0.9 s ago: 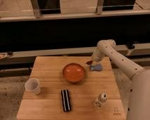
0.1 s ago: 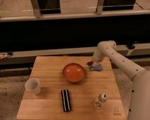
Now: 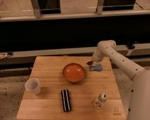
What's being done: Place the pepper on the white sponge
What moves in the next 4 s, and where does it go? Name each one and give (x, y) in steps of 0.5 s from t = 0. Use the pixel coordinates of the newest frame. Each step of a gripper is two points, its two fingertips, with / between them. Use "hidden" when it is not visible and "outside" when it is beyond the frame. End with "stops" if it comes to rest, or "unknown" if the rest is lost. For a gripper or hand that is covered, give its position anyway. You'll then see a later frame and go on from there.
red chili pepper: (91, 63) (91, 63) (93, 64) (93, 65) (93, 65) (93, 66) stops
white robot gripper: (94, 65)/(93, 62) (94, 65)/(93, 62) (95, 66)/(94, 63) (96, 67)/(95, 64) (96, 67)/(95, 64) (96, 68)/(95, 65) (96, 69)/(95, 65) (96, 70)/(95, 65) (97, 71)/(95, 64)

